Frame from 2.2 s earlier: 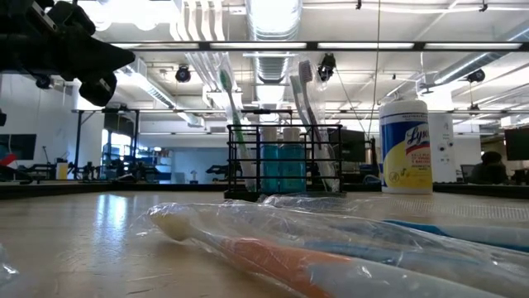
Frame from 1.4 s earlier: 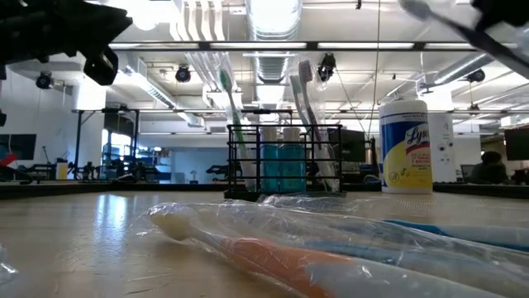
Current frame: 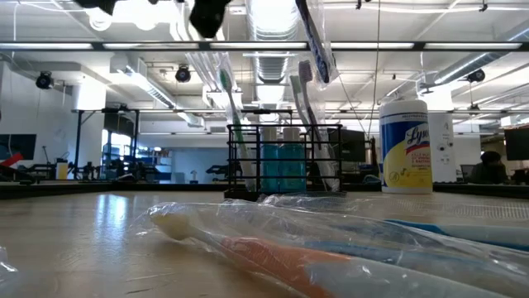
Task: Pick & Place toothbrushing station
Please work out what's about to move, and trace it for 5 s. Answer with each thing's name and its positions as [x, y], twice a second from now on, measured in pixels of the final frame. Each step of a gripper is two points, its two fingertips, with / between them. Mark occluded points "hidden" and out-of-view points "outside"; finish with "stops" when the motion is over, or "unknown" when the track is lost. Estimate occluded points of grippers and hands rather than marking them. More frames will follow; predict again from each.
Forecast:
wrapped dark purple toothbrush: [305, 18] [306, 19] [305, 17] [290, 13] [239, 4] [221, 31] [230, 56] [239, 93] [246, 123] [245, 123] [242, 123]
robot's left gripper: outside outside outside outside outside outside [235, 4]/[235, 2] [249, 52]/[250, 51] [262, 86]/[262, 86] [260, 75]/[261, 70] [246, 43]/[245, 11]
robot's right gripper: outside outside outside outside outside outside [379, 32]/[379, 33] [375, 23]/[374, 23] stops

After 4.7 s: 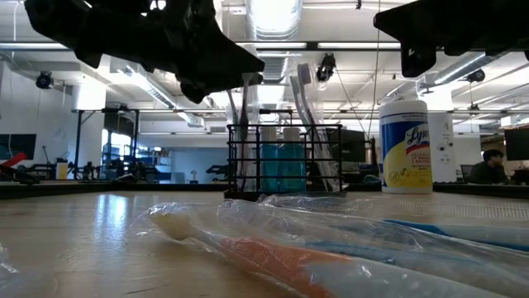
wrapped blue and white toothbrush: [409, 225] [409, 225] [409, 225] [409, 225] [409, 225] [409, 225] [410, 225] [412, 226] [415, 173] [419, 20] [373, 3]
wrapped orange toothbrush: [318, 268] [318, 268] [318, 268] [318, 268] [318, 268] [318, 268] [318, 268] [318, 268] [315, 269] [306, 271] [306, 271]
robot's left gripper: [259, 74]/[261, 61] [220, 12]/outside [141, 10]/outside [132, 45]/[131, 45] [122, 44]/[122, 43] [123, 40]/[123, 40] [122, 50]/[122, 50] stops
robot's right gripper: [374, 21]/[374, 21] [374, 20]/[374, 21] [374, 20]/[374, 21] [368, 9]/[368, 10] [383, 35]/[383, 35] [381, 85]/[381, 85] [345, 134]/[345, 145] [368, 245]/[365, 237] [371, 234]/[370, 233] outside outside

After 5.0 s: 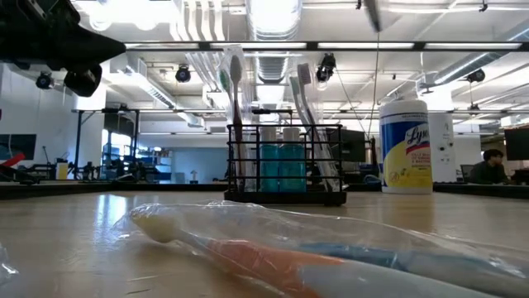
wrapped blue and white toothbrush: [369, 2] [338, 26] [331, 51] [319, 71] [314, 108] [314, 129] [315, 129] [318, 127] stops
robot's left gripper: [123, 54]/[122, 53] [123, 69]/[122, 68] [124, 65]/[123, 64] [124, 65]/[124, 64] [124, 65]/[124, 64] [124, 64]/[124, 63] [124, 64]/[124, 63] [124, 64]/[124, 63] [124, 64]/[123, 63] [123, 62]/[122, 61] [119, 55]/[118, 54]
robot's right gripper: outside outside [334, 31]/[334, 31] [321, 56]/[321, 56] [313, 89]/[313, 89] [313, 118]/[313, 118] [313, 116]/[313, 116] [313, 88]/[316, 94] [325, 60]/[327, 69] [358, 19]/[354, 31] outside/[333, 14]

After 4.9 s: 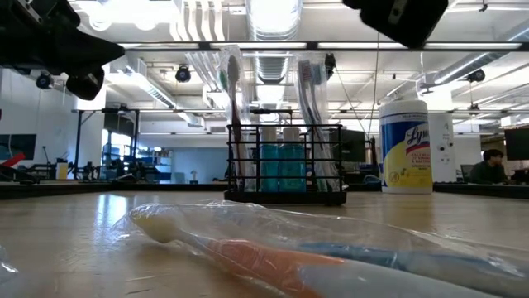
wrapped light blue toothbrush: [372, 255] [372, 255] [383, 253] [395, 244] [397, 203] [359, 39] [321, 10] [283, 30] [291, 23] [287, 23] [283, 17]
wrapped orange toothbrush: [306, 271] [306, 271] [283, 276] stops
robot's left gripper: [121, 57]/[120, 56] [109, 47]/[107, 45] [104, 44]/[103, 42] [104, 44]/[103, 42] [104, 43]/[103, 42] [105, 44]/[103, 42] [107, 30]/[106, 29] outside [152, 9]/[150, 6] outside outside
robot's right gripper: outside/[349, 1] [327, 183]/[339, 193] [338, 273]/[353, 253] [378, 264]/[382, 247] [377, 263]/[377, 258] [313, 53]/[314, 54] outside [268, 21]/[268, 21] [285, 16]/[285, 16] [281, 12]/[281, 13] [278, 5]/[278, 5]

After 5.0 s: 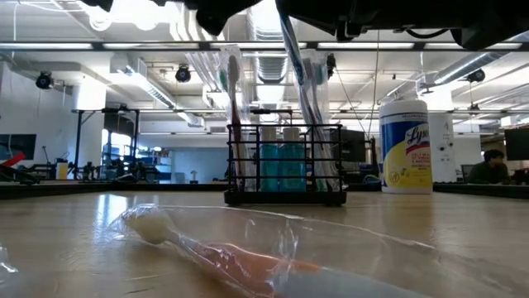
wrapped light blue toothbrush: [283, 17] [283, 16] [279, 10] [236, 3] [213, 32] [220, 58] [235, 83] [244, 118] [245, 124] stops
robot's left gripper: outside outside outside outside outside [221, 18]/[221, 17] [237, 59]/[237, 59] [250, 96]/[250, 96] [249, 103]/[249, 103] [241, 58]/[239, 51] outside
robot's right gripper: [278, 5]/[278, 5] [278, 3]/[278, 3] outside/[278, 1] outside/[281, 3] outside outside outside stops

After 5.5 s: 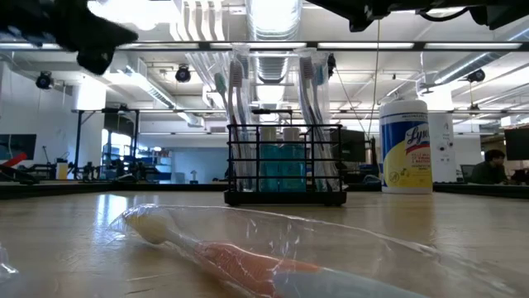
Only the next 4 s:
robot's left gripper: [137, 42]/[137, 41] [125, 75]/[124, 75] [111, 70]/[110, 70] [111, 61]/[110, 60] [111, 60]/[110, 60] [112, 54]/[112, 54] stops
robot's right gripper: outside outside outside outside [371, 25]/[371, 25] [323, 52]/[323, 52] [272, 62]/[272, 62] [238, 63]/[238, 63] [195, 88]/[195, 88]

